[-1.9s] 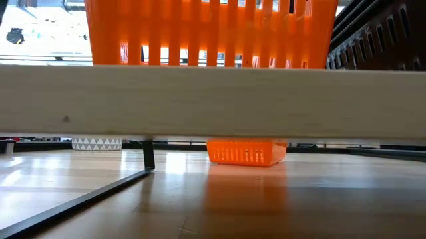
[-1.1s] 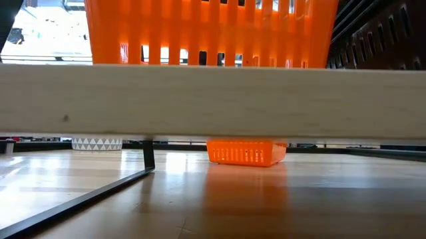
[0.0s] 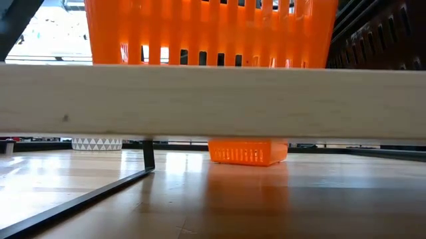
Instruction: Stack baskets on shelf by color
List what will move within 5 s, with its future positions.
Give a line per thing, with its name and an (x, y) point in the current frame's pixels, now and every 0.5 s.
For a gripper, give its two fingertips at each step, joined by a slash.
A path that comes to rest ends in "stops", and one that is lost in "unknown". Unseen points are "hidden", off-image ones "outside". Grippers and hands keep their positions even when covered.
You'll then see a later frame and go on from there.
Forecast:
orange slotted basket: (248, 146) hidden (243, 10) (229, 7) (216, 4) (205, 14) (195, 19) (190, 21) (190, 21) (188, 24) (186, 29)
orange slotted basket: (211, 32) (211, 32) (211, 32) (211, 32) (211, 32) (207, 33) (196, 34) (188, 35) stops
right gripper: (244, 134)/(252, 134) (244, 86)/(251, 86) outside outside outside outside outside outside outside outside outside

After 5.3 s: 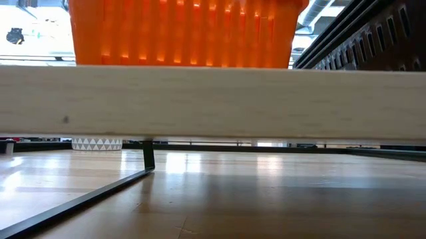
orange slotted basket: (186, 29) (186, 29) (186, 29) (208, 29) (265, 27) (302, 27) (309, 27) (316, 28) (319, 28) stops
orange slotted basket: (186, 35) (186, 35) (186, 35) (208, 35) (265, 34) (302, 33) (309, 34) (316, 34) (319, 35) stops
wooden shelf with black frame: (213, 103) (213, 103) (213, 103) (215, 103) (219, 103) (226, 103) (237, 104) (249, 104) (256, 104) stops
left gripper: outside outside outside (97, 73)/(103, 67) (132, 69)/(138, 64) (155, 66)/(160, 61) (157, 65)/(162, 59) (159, 63)/(165, 57) (160, 62)/(166, 55) outside outside

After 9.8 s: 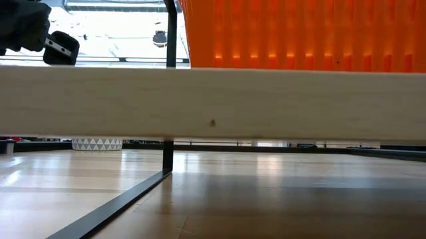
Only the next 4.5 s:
left gripper: (47, 11)/(51, 7) (59, 14)/(64, 9) (67, 19)/(71, 13) (47, 13)/(53, 8) (28, 8)/(35, 4) (30, 9)/(36, 5) stops

